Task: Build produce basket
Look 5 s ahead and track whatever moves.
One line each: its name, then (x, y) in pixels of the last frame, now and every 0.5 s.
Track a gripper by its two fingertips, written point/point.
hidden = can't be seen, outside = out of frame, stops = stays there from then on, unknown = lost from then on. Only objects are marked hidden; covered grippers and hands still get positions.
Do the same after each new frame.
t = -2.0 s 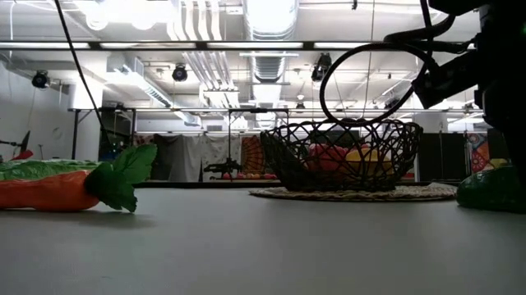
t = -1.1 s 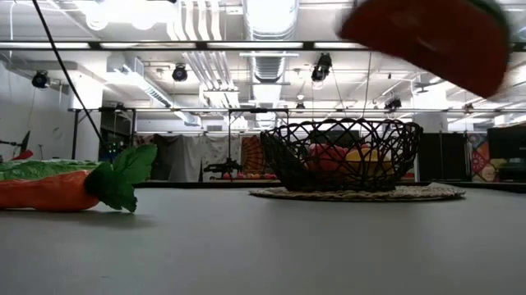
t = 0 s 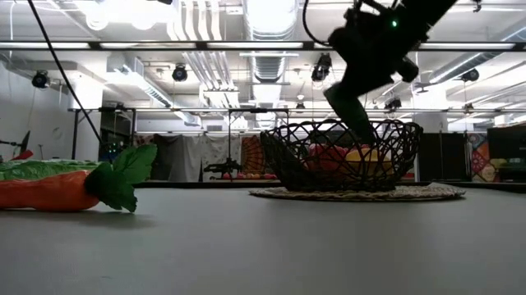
watermelon slice: (351, 113) (336, 147) (330, 158) stops
orange carrot with green leaves: (67, 188) (67, 188) (67, 188) (67, 188) (67, 188) (67, 188) (76, 178) (149, 142) (313, 137) (386, 194) (386, 194)
robot's left gripper: outside outside outside (207, 25)/(201, 3) (65, 122)/(40, 113) (47, 177)/(14, 182) (39, 182)/(29, 184) (138, 105)/(136, 105) (225, 4)/(225, 2) (256, 94)/(255, 94) (316, 161)/(312, 162)
robot's right gripper: (339, 97)/(345, 98) (345, 113)/(356, 114) (336, 99)/(350, 100) (334, 65)/(341, 67) (342, 59)/(346, 61) (343, 63)/(347, 64) (343, 63)/(347, 65) (343, 72)/(346, 72) outside (334, 9)/(323, 31) (338, 13)/(326, 37)

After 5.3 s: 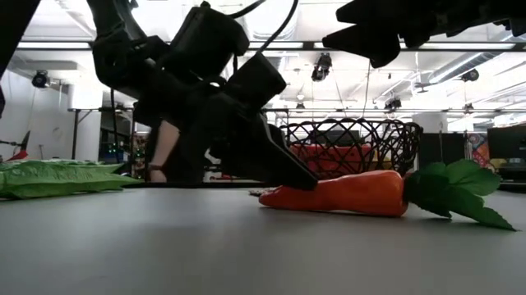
orange carrot with green leaves: (386, 194) (379, 182) (374, 125) (307, 16) (295, 0) (310, 2) (328, 4) (383, 82) (391, 115) (397, 125) (399, 130)
robot's left gripper: (317, 179)/(312, 182) (307, 190)/(305, 190) (303, 135)/(302, 135) outside outside outside (270, 4)/outside (266, 15)/(270, 13) stops
robot's right gripper: (338, 16)/(327, 40) (338, 18)/(327, 40) outside/(341, 11) outside outside outside outside (375, 78)/(383, 80) (377, 105)/(390, 106) (375, 108)/(393, 109) (377, 79)/(396, 82)

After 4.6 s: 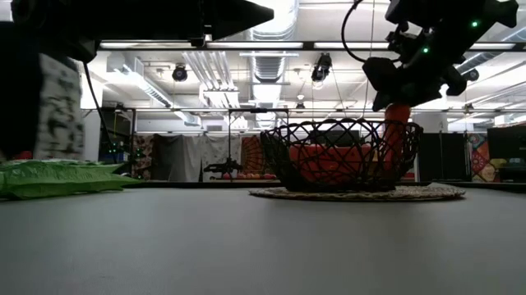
orange carrot with green leaves: (397, 125) (399, 131) (383, 139) (366, 146) (349, 154) stops
dark green cucumber: hidden hidden hidden hidden hidden hidden hidden (503, 136) (465, 110) (407, 67) (329, 11)
robot's left gripper: (265, 16)/(270, 14) (265, 16)/(270, 14) (265, 17)/(270, 14) (265, 19)/(270, 15) (265, 20)/(270, 17) (265, 26)/(270, 24) (261, 41)/(267, 42) (261, 41)/(267, 42) (262, 40)/(267, 40) outside outside
robot's right gripper: (374, 108)/(394, 109) (377, 70)/(393, 72) outside outside/(371, 23) outside outside outside outside outside (416, 69)/(413, 72) outside

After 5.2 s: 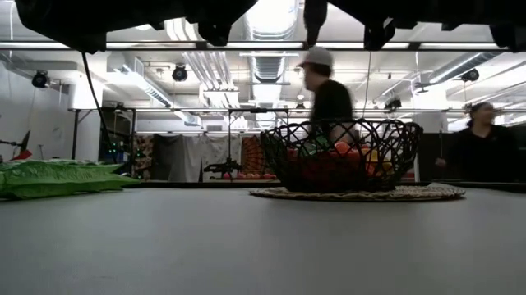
dark green cucumber: (316, 5) (307, 2) (307, 2) (307, 3) (312, 17) (314, 24) (326, 30) (350, 31) (358, 34) (363, 54) (364, 108)
robot's left gripper: outside (286, 10)/outside (318, 10)/outside (316, 16)/(316, 14) (315, 54)/(315, 53) (314, 55)/(316, 51) (309, 58)/(312, 48) (286, 54)/(286, 45) (284, 55)/(280, 45) (282, 43)/(279, 31) (262, 16)/(256, 3)
robot's right gripper: outside outside outside outside outside outside outside outside outside (351, 22)/(356, 25) (351, 72)/(358, 73)

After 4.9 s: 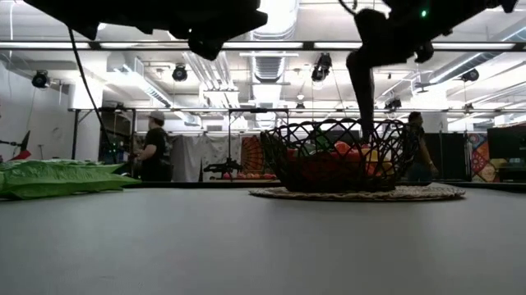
dark green cucumber: (364, 102) (363, 134) (381, 152) (385, 156) stops
robot's left gripper: (265, 17)/(260, 3) (254, 26)/(249, 15) (251, 50)/(250, 40) (221, 117)/(225, 111) (162, 135)/(171, 135) (98, 143)/(106, 147) (90, 144)/(112, 155) (68, 154)/(91, 170) (59, 158)/(81, 176) (57, 167)/(76, 188) (57, 174)/(71, 191)
robot's right gripper: (350, 64)/(356, 65) (345, 86)/(358, 87) (336, 68)/(352, 73) (346, 40)/(351, 49) (356, 37)/(357, 45) (357, 42)/(357, 46) (361, 51)/(360, 55) (361, 54)/(361, 58) stops

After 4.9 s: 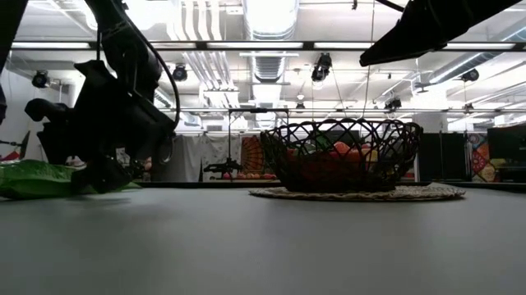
corn in green husk: (53, 179) (57, 179) (73, 169) (134, 123) (190, 78) (225, 40) (254, 10) (273, 19) (311, 37) (338, 53) (342, 57)
robot's left gripper: (57, 173)/(72, 192) (59, 177)/(69, 189) (77, 173)/(86, 182) (135, 130)/(145, 135) (197, 70)/(206, 72) (249, 10)/(258, 7) outside outside (311, 1)/outside (329, 20)/(338, 11) (329, 21)/(338, 12)
robot's right gripper: (363, 58)/(362, 62) (363, 58)/(363, 62) (364, 61)/(363, 64) (364, 63)/(364, 66) (357, 47)/(358, 55) (350, 26)/(353, 40) outside/(337, 23) outside/(327, 3) outside outside outside

